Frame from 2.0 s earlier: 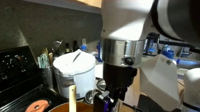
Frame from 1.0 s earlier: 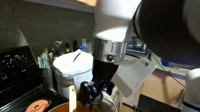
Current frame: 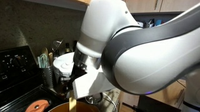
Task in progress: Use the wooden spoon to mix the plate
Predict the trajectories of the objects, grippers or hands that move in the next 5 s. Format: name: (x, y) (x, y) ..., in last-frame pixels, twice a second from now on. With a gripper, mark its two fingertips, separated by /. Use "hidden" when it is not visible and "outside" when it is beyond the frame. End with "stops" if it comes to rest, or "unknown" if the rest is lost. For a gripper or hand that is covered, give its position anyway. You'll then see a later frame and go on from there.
wooden spoon: (72, 103) (72, 103) (68, 101) (65, 90) (80, 70) (93, 52) (97, 47) (103, 43) (109, 39) (106, 43) (106, 50)
gripper: (84, 91)/(65, 96) (76, 92)/(69, 94) (67, 87)/(65, 87) (60, 71)/(57, 71) (83, 39)/(80, 38) (102, 20)/(100, 20) (102, 21)/(100, 20) (113, 19)/(111, 18) (116, 21)/(115, 21) (114, 27)/(113, 26) (113, 34)/(112, 33)

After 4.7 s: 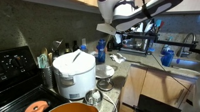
wooden spoon: (105, 46) (106, 54) (108, 56) (110, 59) (108, 63) (103, 64) (102, 63) (104, 63) (102, 63) (99, 63) (102, 64)
gripper: (114, 30)/(113, 29) (114, 36)/(113, 36) (117, 41)/(116, 41) (117, 41)/(116, 41) (114, 45)/(112, 45) (110, 44)/(109, 44) (108, 45)/(106, 45) (110, 42)/(109, 43) (108, 42)/(107, 41) (105, 45)/(104, 44) (103, 46)/(102, 46)

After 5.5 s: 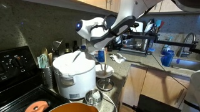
wooden spoon: (105, 64) (103, 64) (102, 63) (100, 58) (99, 51) (98, 47) (97, 50) (97, 51) (91, 54) (72, 65) (55, 79)
gripper: (106, 46)/(105, 46) (105, 44)/(104, 44) (106, 44)/(105, 44) (105, 39)/(104, 38) (105, 32)/(104, 32) (100, 32)/(99, 32) (97, 34)/(96, 34) (97, 35)/(96, 35) (85, 33)/(83, 33) (52, 34)/(50, 34) (28, 37)/(24, 37)

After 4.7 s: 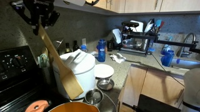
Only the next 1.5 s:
wooden spoon: (63, 70) (47, 87) (43, 94) (31, 104)
gripper: (39, 34)/(36, 34) (23, 46)/(19, 46) (25, 68)/(21, 68) (35, 79)/(30, 81)

